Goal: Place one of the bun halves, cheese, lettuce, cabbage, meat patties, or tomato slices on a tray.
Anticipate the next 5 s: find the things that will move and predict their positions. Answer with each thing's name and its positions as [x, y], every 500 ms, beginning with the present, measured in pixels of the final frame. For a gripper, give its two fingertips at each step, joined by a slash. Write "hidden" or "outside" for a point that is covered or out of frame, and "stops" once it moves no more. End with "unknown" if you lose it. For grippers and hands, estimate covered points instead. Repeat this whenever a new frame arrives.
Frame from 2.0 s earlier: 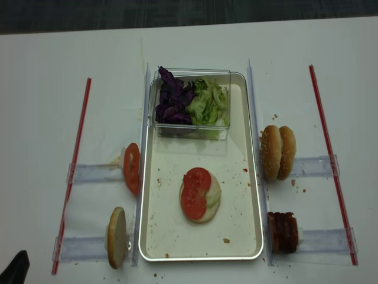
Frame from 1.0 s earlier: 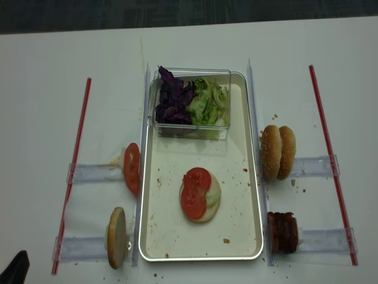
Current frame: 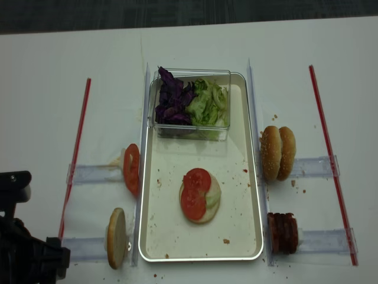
purple cabbage piece: [171, 111] [171, 111] [171, 111] [171, 111] [171, 111] [171, 111] [171, 111] [171, 112] [170, 113] [170, 114] [168, 100]
robot's left gripper: [1, 265]/[41, 262] [3, 251]/[42, 248] [26, 158]/[61, 156] [51, 105]/[81, 104] [59, 93]/[88, 91] [154, 96]/[182, 103] [178, 104]/[205, 113] [176, 110]/[198, 118] [179, 115]/[190, 120] [182, 117]/[184, 117] [182, 97]/[183, 97]

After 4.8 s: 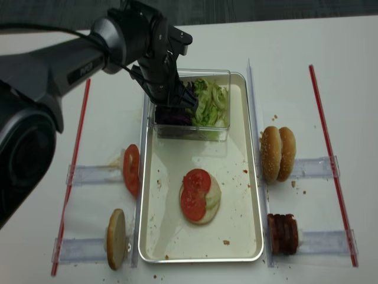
purple cabbage piece: [169, 112] [166, 83] [164, 95] hidden hidden hidden hidden hidden hidden hidden hidden
robot's left gripper: [182, 112]/[183, 113] [179, 83]/[180, 84] [172, 96]/[173, 97] [147, 146]/[148, 146] [163, 152]/[164, 152] [210, 185]/[211, 186] [212, 191]/[214, 192] [217, 193]/[218, 194] [214, 188]/[215, 189] stops

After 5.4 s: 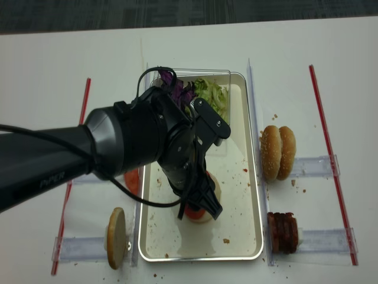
robot's left gripper: [204, 181]/[223, 198] [203, 175]/[227, 196] [214, 127]/[242, 150] [140, 97]/[169, 112] [11, 90]/[45, 91] [19, 95]/[52, 95] [4, 143]/[40, 143] outside/[22, 211] outside/[12, 247] outside outside

